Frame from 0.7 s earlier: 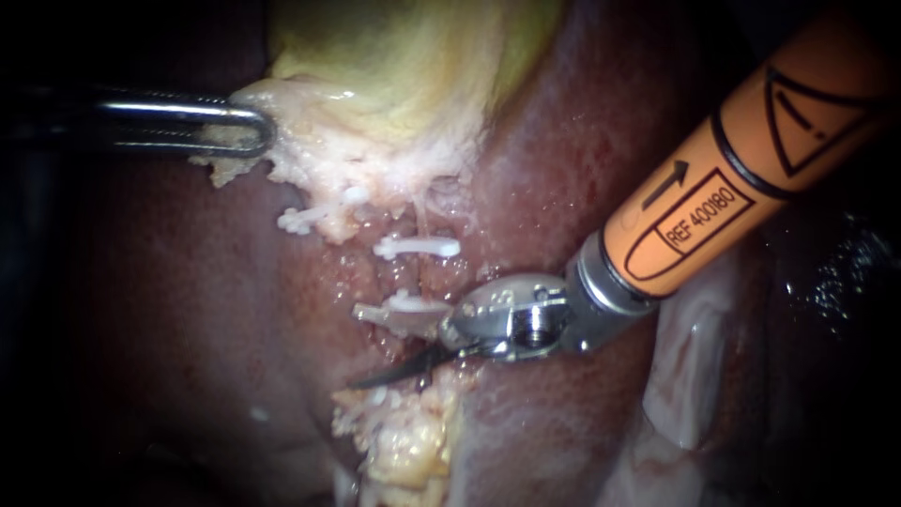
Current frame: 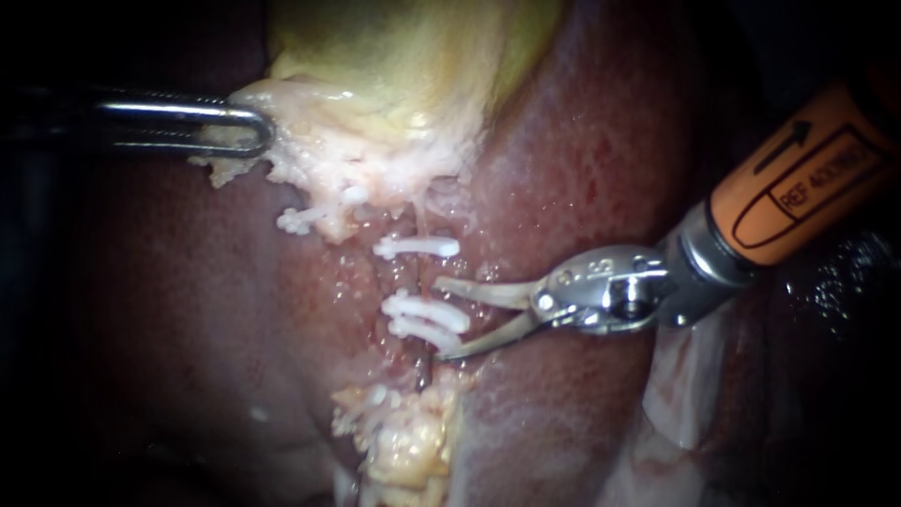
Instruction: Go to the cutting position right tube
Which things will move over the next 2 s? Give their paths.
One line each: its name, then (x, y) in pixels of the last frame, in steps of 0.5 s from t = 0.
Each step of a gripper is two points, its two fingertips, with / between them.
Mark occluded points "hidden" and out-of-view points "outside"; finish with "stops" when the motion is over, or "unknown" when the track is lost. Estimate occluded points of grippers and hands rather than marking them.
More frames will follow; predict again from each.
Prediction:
right gripper: (435, 283)/(438, 356) (439, 259)/(445, 328) (405, 269)/(402, 334) (364, 276)/(363, 340) (347, 275)/(349, 340)

